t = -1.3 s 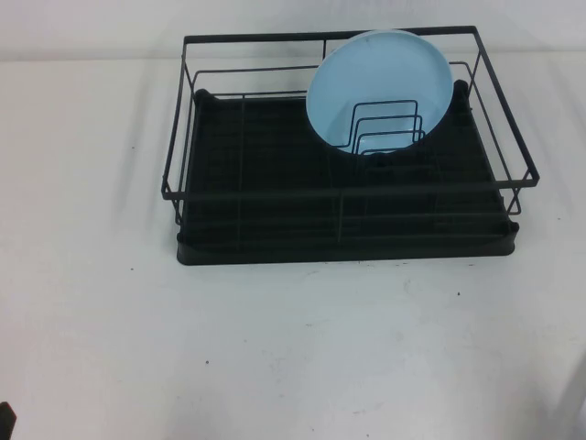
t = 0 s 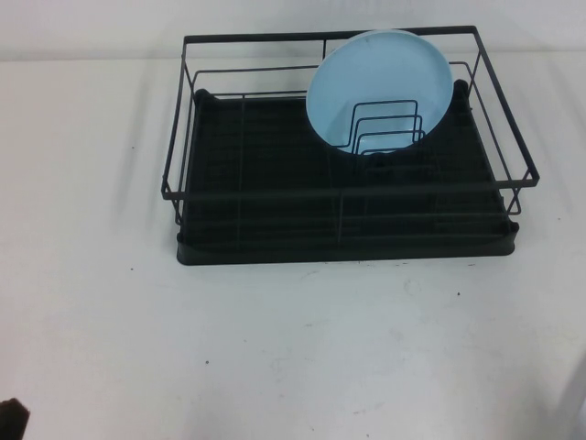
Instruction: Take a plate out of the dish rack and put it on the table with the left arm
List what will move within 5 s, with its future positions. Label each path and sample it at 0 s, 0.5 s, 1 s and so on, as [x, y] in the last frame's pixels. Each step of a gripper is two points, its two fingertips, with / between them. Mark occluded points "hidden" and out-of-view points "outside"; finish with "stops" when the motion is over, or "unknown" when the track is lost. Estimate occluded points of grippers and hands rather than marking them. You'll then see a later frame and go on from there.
light blue plate: [380, 92] [380, 92] [380, 92] [380, 92] [380, 92] [380, 92] [380, 92] [387, 77] [383, 126] [369, 219] [355, 286]
robot's left gripper: [12, 417]/[12, 417] [0, 379]/[0, 379] [36, 294]/[36, 294] [130, 74]/[130, 75] outside/[275, 6] [313, 18]/[344, 40] [321, 42]/[349, 64] [336, 58]/[340, 61] outside [243, 64]/[245, 64] [266, 332]/[268, 332]

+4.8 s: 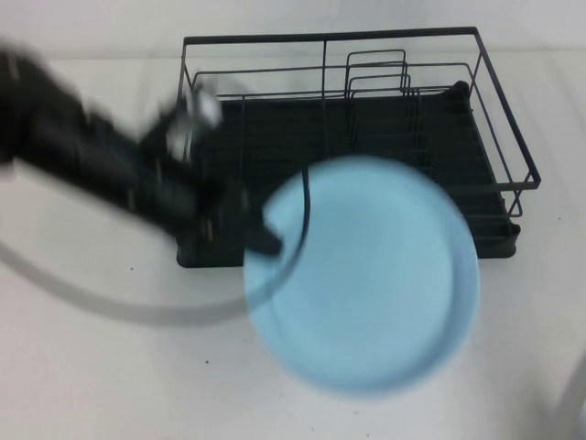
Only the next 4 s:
light blue plate: [361, 275] [346, 302] [331, 329] [316, 357] stops
robot's left gripper: [275, 240]/[276, 240] [244, 338]/[246, 338] [228, 324]/[253, 322] [183, 273]/[184, 273] [134, 364]/[134, 364] [16, 365]/[16, 365] outside stops

